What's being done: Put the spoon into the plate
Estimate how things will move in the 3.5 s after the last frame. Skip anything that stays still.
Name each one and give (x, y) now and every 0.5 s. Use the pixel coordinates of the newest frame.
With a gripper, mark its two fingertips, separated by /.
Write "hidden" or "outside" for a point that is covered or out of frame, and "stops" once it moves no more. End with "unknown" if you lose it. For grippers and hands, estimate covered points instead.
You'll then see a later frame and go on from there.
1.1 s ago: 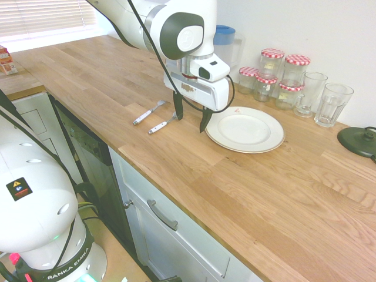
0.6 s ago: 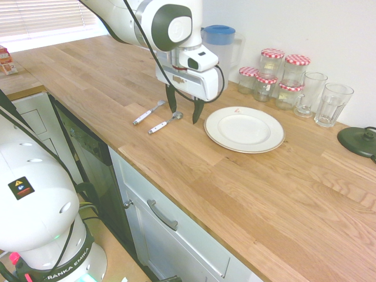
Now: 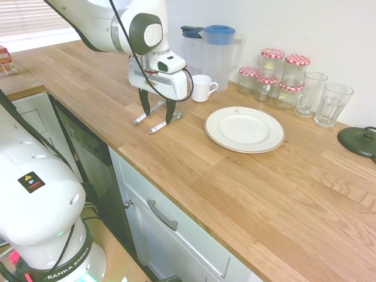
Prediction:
white-handled spoon: (166, 123) (166, 123) (165, 123) (165, 122) (166, 121) (198, 106) (226, 114) (239, 125)
robot gripper: (147, 115)/(167, 124) (145, 124)/(164, 131) (148, 126)/(161, 132) (152, 129)/(158, 131) (154, 127)/(159, 129) (186, 112)/(191, 114) (215, 120)/(219, 123) (228, 126)/(233, 130)

